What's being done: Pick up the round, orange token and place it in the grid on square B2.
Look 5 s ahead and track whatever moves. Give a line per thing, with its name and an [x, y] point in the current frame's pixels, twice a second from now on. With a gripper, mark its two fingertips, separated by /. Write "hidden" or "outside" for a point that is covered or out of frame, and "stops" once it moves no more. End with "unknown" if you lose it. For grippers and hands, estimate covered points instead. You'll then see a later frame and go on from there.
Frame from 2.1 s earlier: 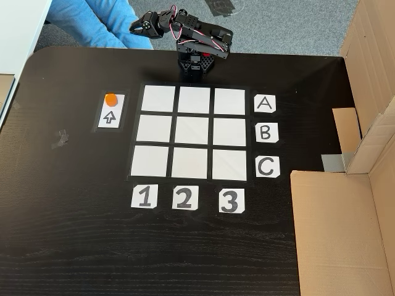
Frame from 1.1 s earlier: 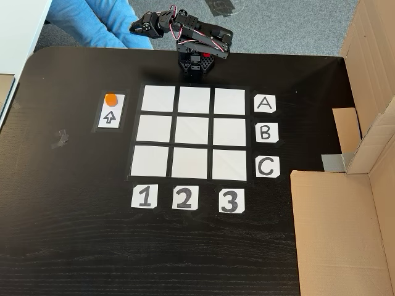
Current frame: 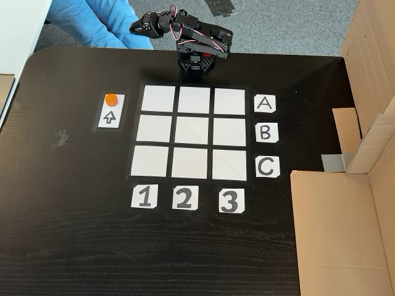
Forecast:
gripper: [131, 31]/[131, 31] [131, 31]/[131, 31] [129, 30]/[129, 30] [115, 40]/[93, 37] [109, 59]/[81, 63] [114, 74]/[87, 86] [117, 82]/[89, 99] [115, 89]/[90, 109] [115, 92]/[91, 113] [115, 98]/[110, 102] [108, 91]/[102, 94]

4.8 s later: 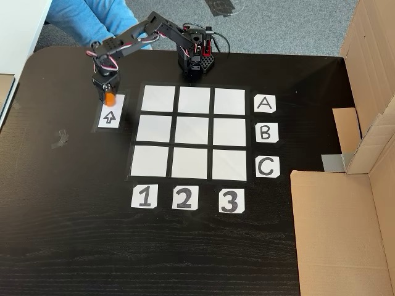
round orange token: [109, 99] [107, 87] [165, 92] [186, 107] [187, 119] [188, 121] [188, 124] stops
gripper: [114, 97]/[109, 101] [111, 86]/[107, 89] [167, 92]/[166, 95] [188, 104]/[187, 108] [190, 120]/[188, 125] [190, 123]/[189, 128] [191, 116]/[183, 141] [160, 95]/[142, 100] [125, 32]/[125, 31] [128, 36]/[128, 36] [128, 36]/[128, 36]

